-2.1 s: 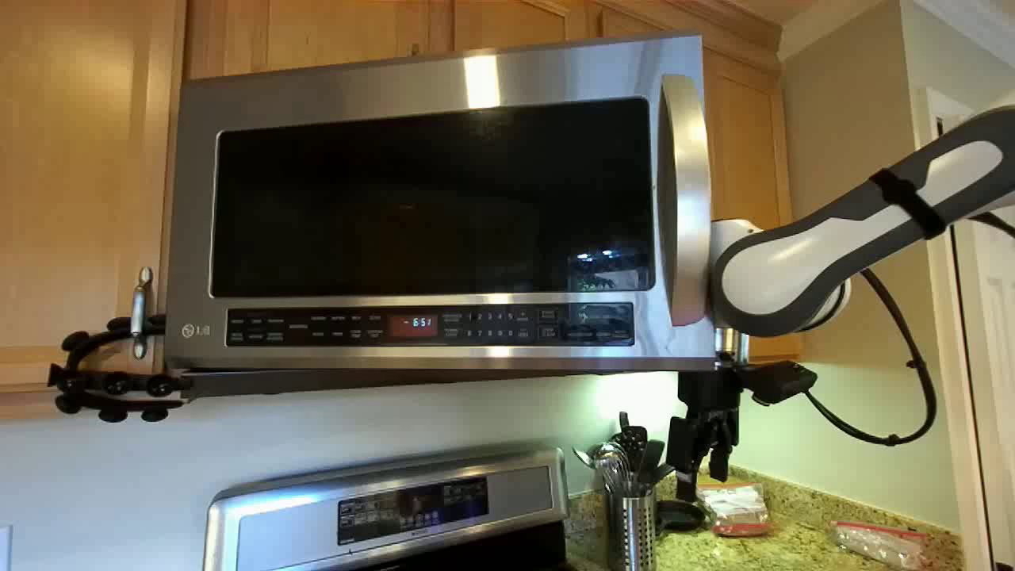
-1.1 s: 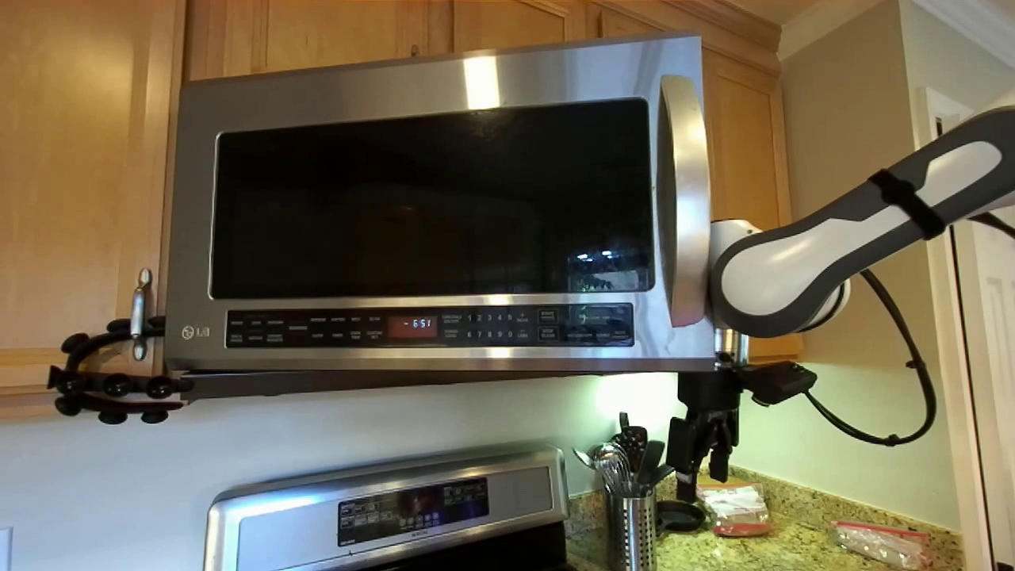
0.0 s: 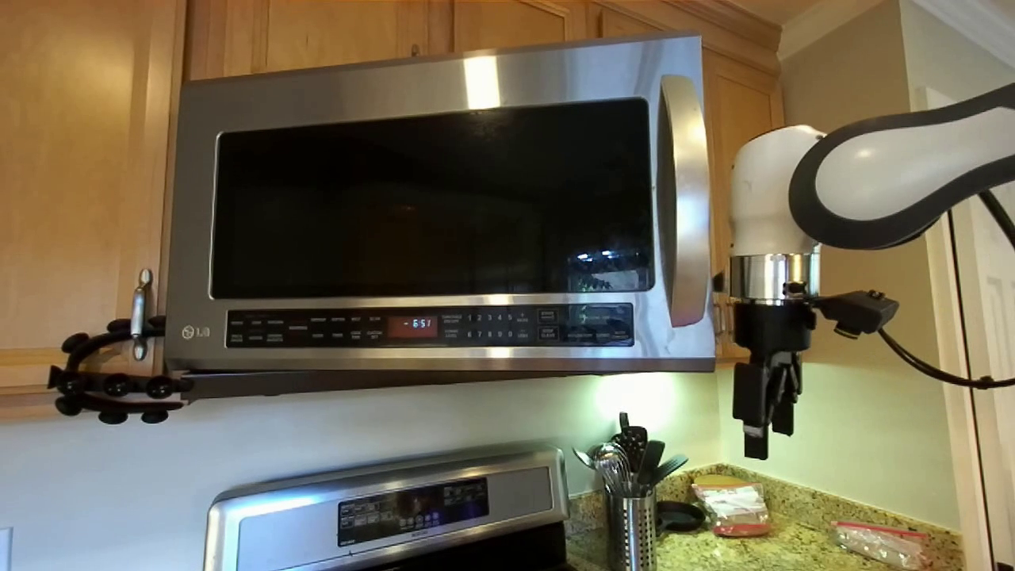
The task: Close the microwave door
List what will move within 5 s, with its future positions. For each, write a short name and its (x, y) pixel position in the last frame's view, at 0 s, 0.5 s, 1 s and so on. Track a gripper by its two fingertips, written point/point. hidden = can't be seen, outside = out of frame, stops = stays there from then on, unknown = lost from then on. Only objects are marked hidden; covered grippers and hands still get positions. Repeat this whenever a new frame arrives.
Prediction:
gripper: (781, 432)/(757, 454) (793, 416)/(774, 441) (791, 386)/(769, 410) (748, 367)/(734, 381) (720, 359)/(717, 361) (722, 359)/(721, 360) (717, 339)/(716, 340) (743, 371)/(742, 373) (747, 374)/(746, 375) (710, 340)/(709, 340) (681, 323)/(679, 324)

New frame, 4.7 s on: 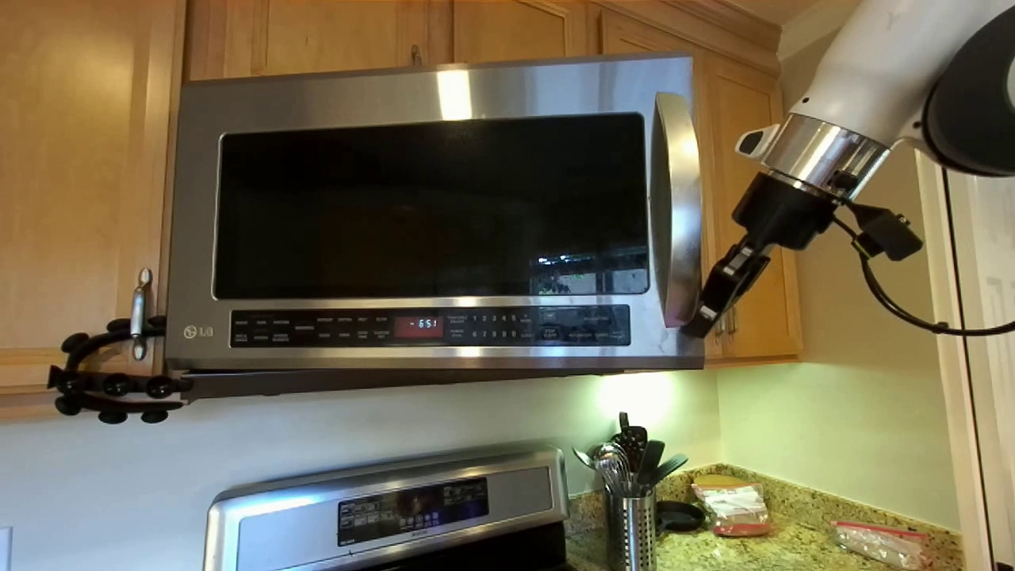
stainless steel microwave door: (436, 220) (429, 225) (426, 227) (423, 228) (420, 230) (407, 235) (396, 238) stops
gripper: (696, 329)/(695, 330) (678, 320)/(677, 321) (681, 328)/(679, 328) (664, 364)/(663, 365) (639, 346)/(638, 346) (615, 323)/(614, 324) (602, 331)/(600, 332) (579, 329)/(577, 330) (584, 319)/(583, 320) stops

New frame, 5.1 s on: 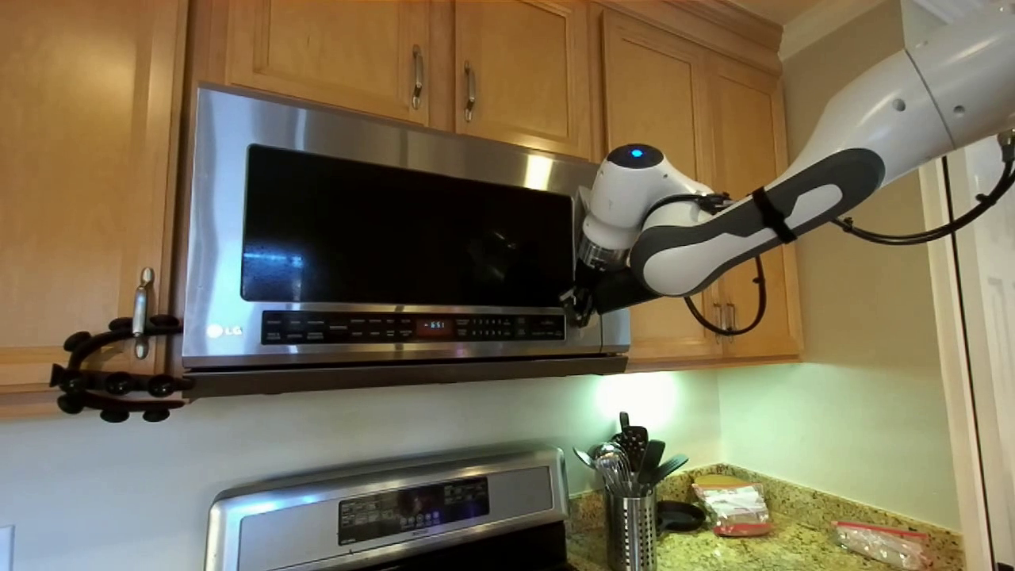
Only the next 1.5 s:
gripper: (582, 322)/(580, 323) (568, 350)/(565, 350) (588, 363)/(585, 363) (637, 378)/(610, 380)

